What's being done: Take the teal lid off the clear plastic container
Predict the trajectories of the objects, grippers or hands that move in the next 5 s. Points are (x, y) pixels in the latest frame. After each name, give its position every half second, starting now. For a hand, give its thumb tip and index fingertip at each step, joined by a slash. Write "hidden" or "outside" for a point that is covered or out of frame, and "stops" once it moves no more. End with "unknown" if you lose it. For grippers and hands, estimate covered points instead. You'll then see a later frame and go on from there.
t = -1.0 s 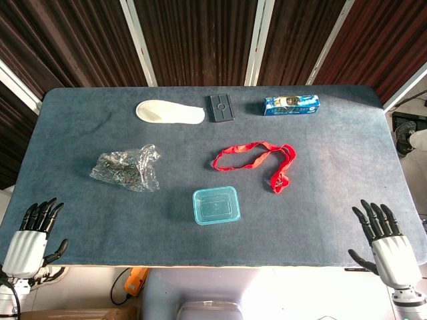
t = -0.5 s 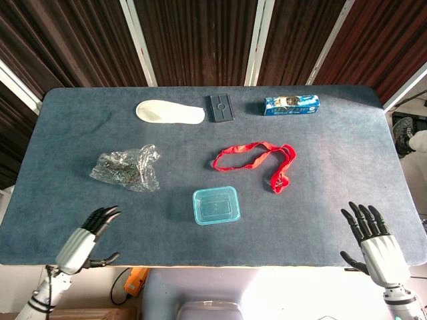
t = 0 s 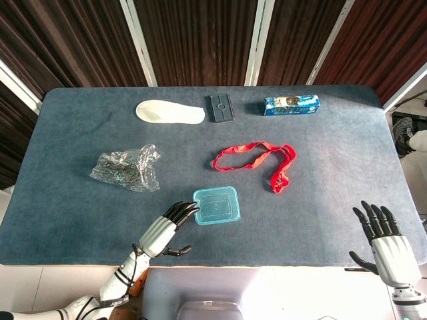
teal lid: (216, 205) (216, 205) (216, 205) (218, 205) (220, 211) (225, 228) stops
clear plastic container: (216, 206) (216, 206) (216, 206) (218, 205) (220, 212) (225, 228) stops
left robot hand: (190, 247)/(199, 209) (200, 233)/(210, 197) (208, 227)/(217, 191) (212, 225)/(219, 191) (213, 231)/(221, 200) (216, 248)/(227, 220) stops
right robot hand: (350, 253)/(354, 208) (351, 255)/(354, 210) (351, 257)/(353, 211) (350, 258)/(351, 212) (338, 257)/(335, 213) (292, 246)/(276, 217) (262, 250)/(247, 233) (251, 249)/(239, 234) (246, 248)/(235, 232) (246, 248)/(234, 231) (245, 245)/(234, 228)

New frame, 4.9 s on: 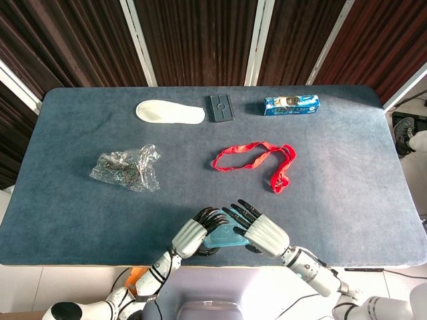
teal lid: (225, 227) (225, 227) (224, 227) (223, 228) (225, 226) (228, 221) (232, 203) (266, 185) (284, 194) (288, 197) (289, 197)
left robot hand: (219, 248)/(229, 222) (218, 249)/(228, 222) (217, 249)/(228, 222) (216, 250)/(227, 222) (215, 247)/(226, 218) (211, 240)/(222, 210) (194, 220)/(203, 189) (152, 199)/(156, 167) (122, 202)/(124, 170) (103, 212)/(104, 178) (76, 235)/(75, 199)
right robot hand: (246, 246)/(234, 229) (244, 243)/(233, 226) (240, 240)/(230, 225) (237, 238)/(229, 227) (237, 237)/(229, 225) (237, 234)/(229, 222) (245, 216)/(239, 204) (276, 199)/(270, 185) (290, 210)/(280, 190) (310, 232)/(290, 198) (363, 248)/(369, 204)

